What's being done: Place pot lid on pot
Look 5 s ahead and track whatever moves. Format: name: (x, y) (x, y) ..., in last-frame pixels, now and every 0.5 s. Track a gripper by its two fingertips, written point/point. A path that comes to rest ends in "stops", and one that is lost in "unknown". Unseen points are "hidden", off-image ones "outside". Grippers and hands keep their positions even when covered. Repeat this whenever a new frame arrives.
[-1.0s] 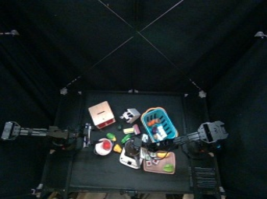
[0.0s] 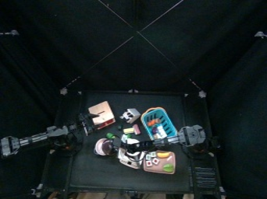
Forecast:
dark round pot lid: (109, 147) (103, 147) (103, 147) (103, 148) (103, 148) (101, 147) (102, 147) (102, 147) (103, 146) stops
right gripper: (110, 145)/(109, 147) (104, 144)/(103, 147) (104, 145)/(103, 148) (104, 145)/(103, 148) (103, 145)/(102, 148) (103, 145)/(101, 148) (103, 145)/(102, 148) (104, 145)/(102, 148) (104, 144)/(103, 147) stops

